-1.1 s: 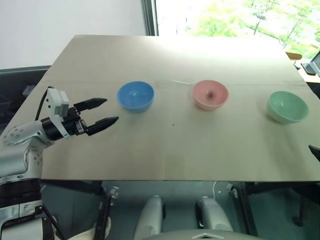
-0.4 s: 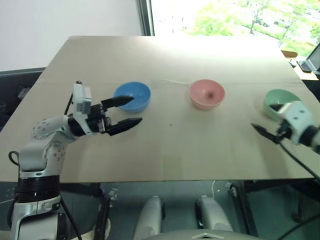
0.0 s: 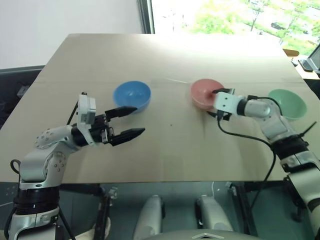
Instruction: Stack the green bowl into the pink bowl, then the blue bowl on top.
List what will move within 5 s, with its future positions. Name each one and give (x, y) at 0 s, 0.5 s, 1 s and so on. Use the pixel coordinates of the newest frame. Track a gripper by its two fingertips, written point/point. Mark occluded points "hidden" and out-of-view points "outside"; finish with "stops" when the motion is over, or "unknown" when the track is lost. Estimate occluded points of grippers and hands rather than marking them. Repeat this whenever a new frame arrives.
pink bowl: (207, 94) (210, 91) (203, 117) (205, 119) (203, 119) (203, 119) (207, 120) (213, 121) stops
green bowl: (286, 104) (285, 104) (285, 104) (286, 103) (285, 97) (280, 88) (242, 94) (215, 117) (213, 116) stops
blue bowl: (132, 97) (132, 97) (132, 97) (132, 97) (130, 97) (130, 97) (133, 96) (137, 94) (141, 91) (145, 88) (207, 84)
left gripper: (138, 108)/(146, 129) (134, 113)/(142, 134) (134, 115)/(143, 135) (141, 113)/(149, 134) (151, 114)/(156, 139) (149, 115)/(155, 139) (140, 104)/(150, 126) (130, 92)/(145, 110) (141, 96)/(150, 107) (151, 99)/(154, 104) (201, 102)/(203, 107)
right gripper: (212, 91)/(206, 112) (206, 104)/(203, 109) (206, 125)/(201, 134) (228, 113)/(225, 128) (275, 109)/(270, 112) (266, 99)/(260, 102) (231, 92)/(224, 105) (206, 95)/(197, 120) (212, 95)/(201, 120) (218, 95)/(205, 121) (268, 114)/(246, 136)

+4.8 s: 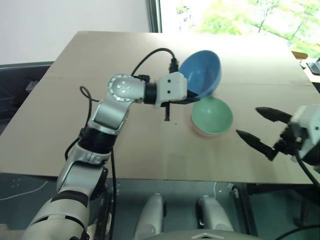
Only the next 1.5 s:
blue bowl: (199, 75) (218, 97) (213, 115) (214, 115)
left gripper: (198, 95)/(200, 100) (206, 113)/(207, 118) (213, 108)/(203, 123) (160, 110)/(162, 123)
right gripper: (255, 109)/(236, 130) (288, 121)/(260, 143) (288, 119)/(259, 142) (280, 123)/(259, 143)

